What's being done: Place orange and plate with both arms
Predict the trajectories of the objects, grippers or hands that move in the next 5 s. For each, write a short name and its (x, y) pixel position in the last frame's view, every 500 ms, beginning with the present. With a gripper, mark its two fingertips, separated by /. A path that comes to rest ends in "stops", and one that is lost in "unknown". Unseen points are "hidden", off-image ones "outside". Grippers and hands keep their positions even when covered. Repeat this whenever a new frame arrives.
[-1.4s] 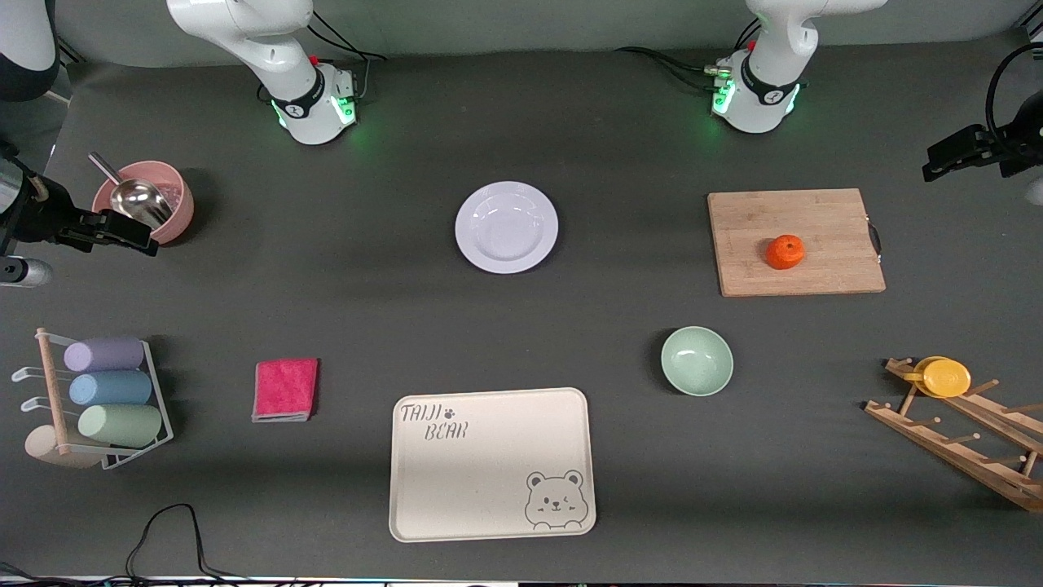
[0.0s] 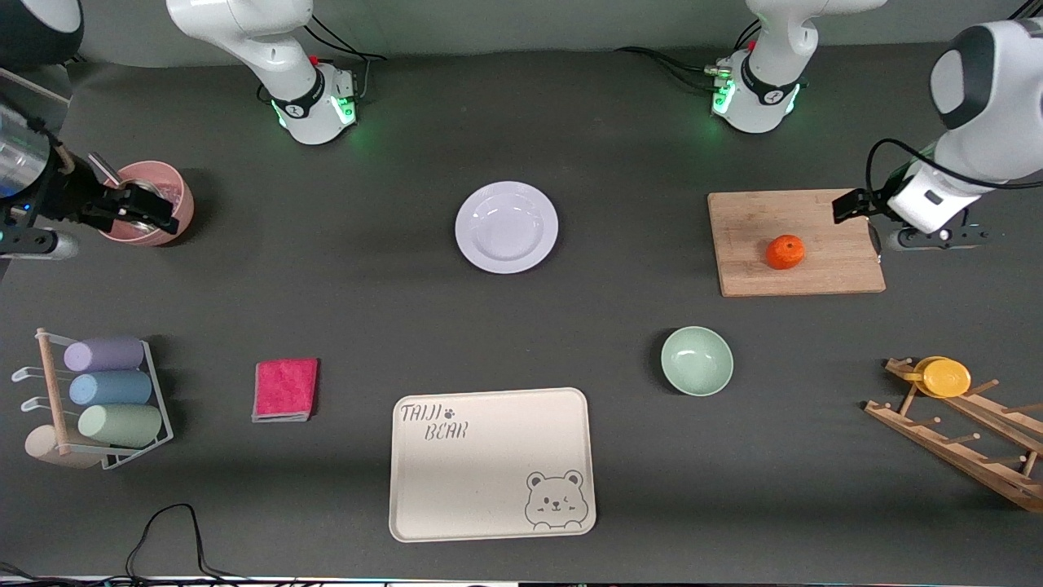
orange: (785, 251) (785, 251) (785, 251) (786, 251) (787, 252) (794, 247) (803, 226) (771, 199) (687, 180) (596, 178) (541, 178)
robot's left gripper: (838, 218)/(890, 216) (801, 227)/(847, 224) (779, 242)/(821, 237) (769, 246)/(810, 241) (772, 249)/(800, 246) (772, 245)/(800, 242) (795, 220)/(827, 216) (761, 194)/(796, 187) (667, 173)/(704, 165) (568, 170)/(604, 162) (514, 169)/(548, 164)
robot's right gripper: (114, 226)/(175, 228) (191, 171)/(250, 172) (238, 132)/(295, 130) (251, 129)/(305, 126) (272, 144)/(316, 133) (330, 175)/(356, 159) (369, 199)/(382, 179) (388, 214)/(396, 193) (396, 216)/(403, 195) stops

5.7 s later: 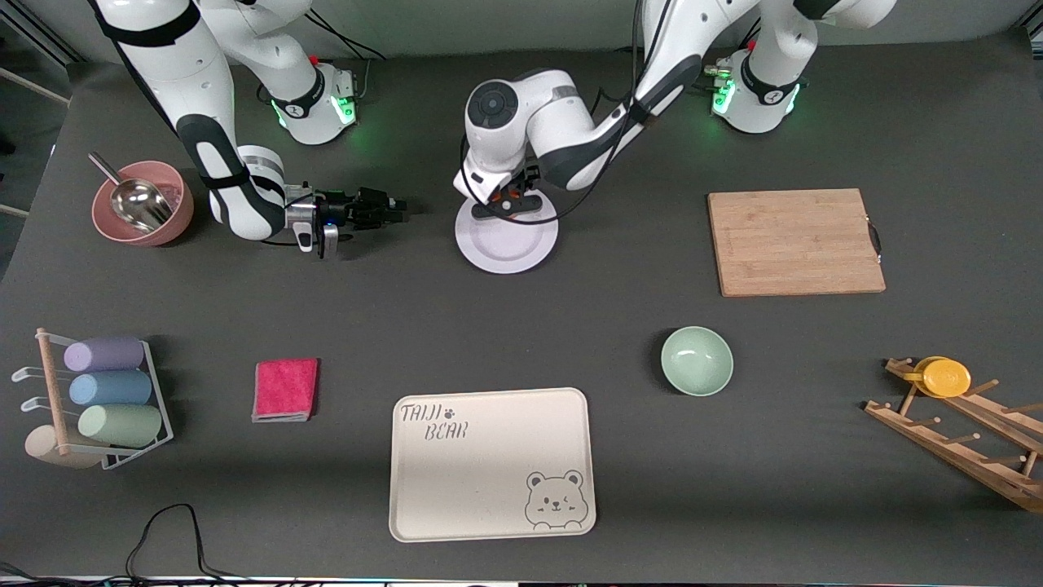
orange: (507, 199) (505, 207) (504, 216) (502, 225) stops
robot's left gripper: (488, 197)/(517, 193) (485, 216)/(513, 212) (487, 219)/(515, 215) (483, 220)/(521, 215) (481, 222)/(521, 217) (494, 238)/(538, 230) (552, 252)/(602, 240) (692, 260)/(750, 243) (806, 245)/(868, 234) (867, 208)/(930, 202) (839, 212)/(903, 210)
robot's right gripper: (402, 215)/(406, 205) (403, 220)/(406, 210) (404, 221)/(408, 211) (404, 223)/(408, 213) (405, 225)/(409, 215) (409, 227)/(412, 218) (412, 228)/(416, 218) (425, 229)/(428, 219) (445, 231)/(448, 221) (462, 231)/(466, 220) (465, 228)/(466, 225)

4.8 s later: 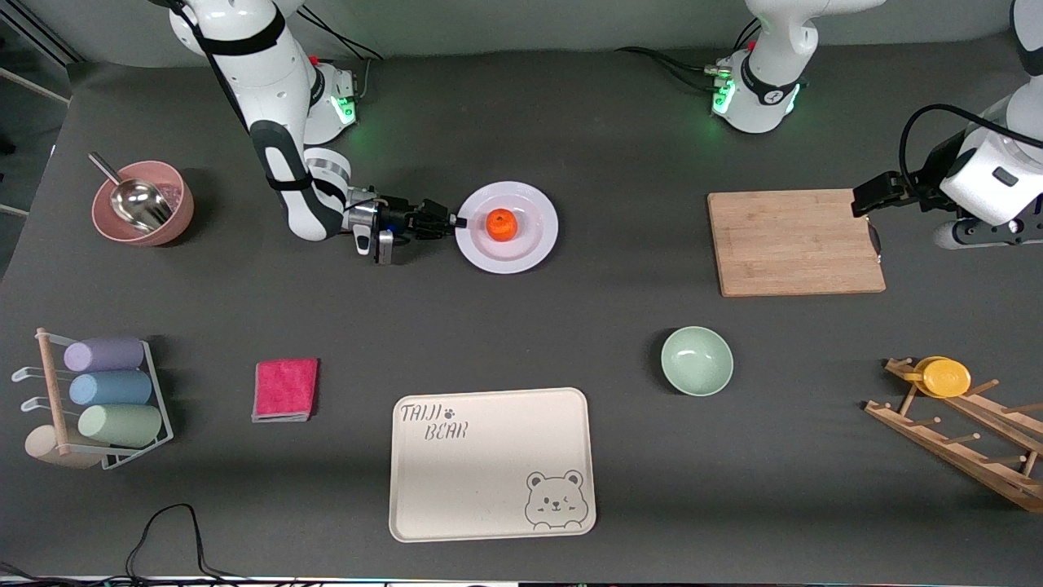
orange: (502, 225) (504, 223) (507, 230) (497, 243) (493, 277) (502, 361) (507, 411) (508, 418) (510, 426) stops
pale lavender plate: (507, 227) (508, 227) (512, 233) (502, 247) (499, 280) (509, 366) (512, 416) (514, 423) (515, 430) stops
robot's left gripper: (856, 211)/(919, 206) (813, 210)/(878, 212) (891, 212)/(958, 208) (912, 202)/(980, 200) (946, 187)/(1016, 185) (910, 191)/(979, 193) (905, 196)/(974, 197) (900, 200)/(968, 201) (899, 200)/(967, 201) (895, 200)/(962, 202) (890, 204)/(957, 206)
robot's right gripper: (464, 230)/(467, 223) (466, 227)/(466, 226) (467, 230)/(467, 229) (455, 226)/(455, 225) (451, 277)/(451, 276) (455, 366)/(455, 365) (459, 409)/(459, 409) (463, 414)/(463, 414) (467, 425)/(467, 424) stops

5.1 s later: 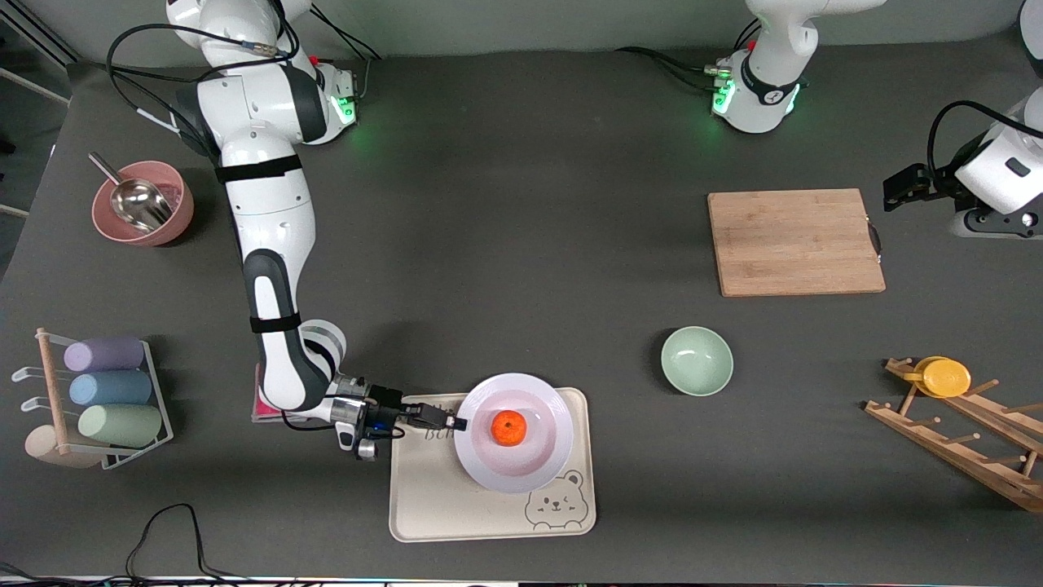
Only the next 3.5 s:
robot's right gripper: (466, 426)/(466, 426) (463, 428)/(466, 424) (453, 424)/(460, 418) (394, 425)/(410, 420) (273, 384)/(303, 376) (134, 311)/(182, 302) (109, 265)/(166, 261) (120, 264)/(177, 260)

